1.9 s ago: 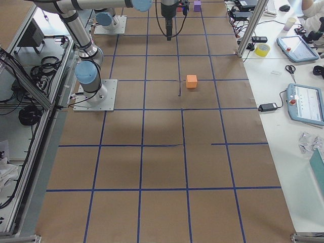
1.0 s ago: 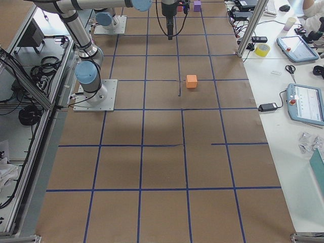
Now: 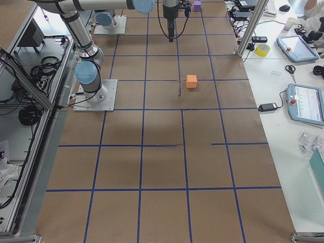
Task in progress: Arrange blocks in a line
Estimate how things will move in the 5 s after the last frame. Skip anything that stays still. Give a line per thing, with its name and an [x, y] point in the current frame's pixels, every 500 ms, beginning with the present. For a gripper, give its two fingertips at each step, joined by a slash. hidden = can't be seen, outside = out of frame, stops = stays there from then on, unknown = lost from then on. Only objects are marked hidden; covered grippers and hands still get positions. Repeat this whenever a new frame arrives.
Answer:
orange block: [191, 82] [191, 82] [191, 82] [191, 82] [191, 82] [192, 80] [193, 78] [194, 69] [193, 53] [191, 50] [189, 49]
robot's right gripper: [171, 31]/[171, 41] [172, 38]/[172, 48] [184, 52]/[185, 62] [192, 66]/[193, 76] [192, 73]/[193, 82] [193, 77]/[193, 86] [193, 80]/[193, 86] [196, 68]/[196, 74] [194, 52]/[195, 57] [191, 47]/[193, 52] [190, 48]/[191, 53]

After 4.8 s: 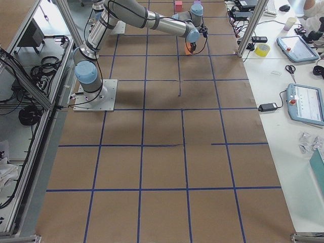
robot's left gripper: outside outside outside outside outside outside outside outside outside outside [185, 9]/[186, 15]
robot's right gripper: [190, 48]/[191, 53] [190, 49]/[190, 54] [190, 45]/[191, 53] [190, 36]/[190, 45] [184, 26]/[183, 35] [176, 33]/[176, 43] [179, 41]/[178, 51] [177, 37]/[177, 47] [175, 34]/[175, 43] [172, 35]/[172, 44] [172, 34]/[171, 44]

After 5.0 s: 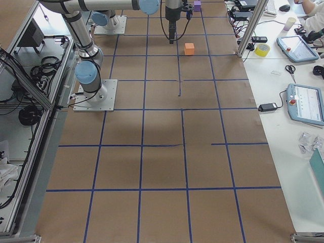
orange block: [189, 49] [189, 49] [189, 49] [189, 49] [189, 49] [190, 43] [192, 33] [194, 23] hidden hidden hidden
robot's left gripper: [184, 8]/[185, 14] [191, 28]/[192, 34] [191, 38]/[192, 45] [189, 42]/[190, 49] [188, 43]/[189, 51] [187, 46]/[189, 52] [188, 45]/[189, 50] [193, 29]/[195, 33] [189, 9]/[191, 13] outside/[187, 2] outside/[188, 2]

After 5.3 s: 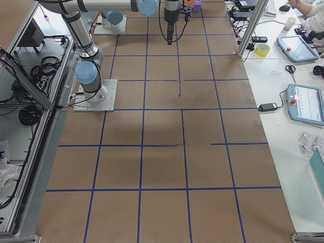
robot's left gripper: outside/[188, 2] [187, 1]/[188, 4] [188, 3]/[188, 5] [187, 4]/[187, 7] [187, 5]/[187, 8] [186, 7]/[187, 10] [186, 5]/[186, 10] outside/[183, 2] outside outside outside

